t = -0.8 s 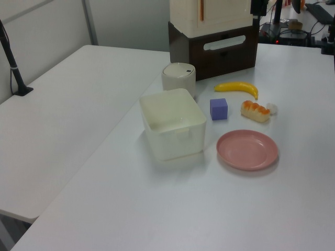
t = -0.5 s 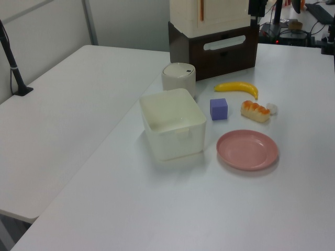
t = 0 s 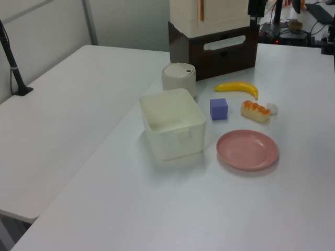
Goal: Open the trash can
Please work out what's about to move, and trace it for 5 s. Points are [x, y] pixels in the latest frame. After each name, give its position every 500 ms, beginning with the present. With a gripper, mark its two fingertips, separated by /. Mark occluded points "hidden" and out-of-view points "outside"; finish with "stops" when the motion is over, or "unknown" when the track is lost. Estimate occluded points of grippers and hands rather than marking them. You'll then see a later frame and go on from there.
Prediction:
gripper: [261, 17]/[253, 26] [261, 17]/[253, 26] [261, 17]/[253, 26] [261, 17]/[253, 26] [261, 16]/[253, 25] [254, 12]/[246, 21] [250, 15]/[244, 22] [243, 32]/[243, 32] [224, 46]/[224, 46] [205, 56]/[205, 56] [193, 55]/[193, 56]

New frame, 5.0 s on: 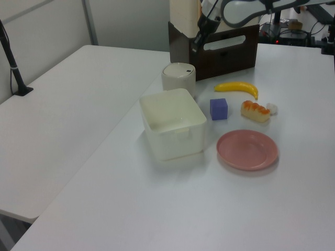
gripper: [193, 55]/[193, 55] [187, 69]/[187, 69] [183, 70]/[183, 70] [183, 70]/[183, 70] [183, 70]/[183, 70] [182, 66]/[182, 66] [190, 47]/[190, 47] [215, 28]/[215, 28] [257, 12]/[257, 12] [261, 16]/[261, 16] [265, 19]/[262, 22]

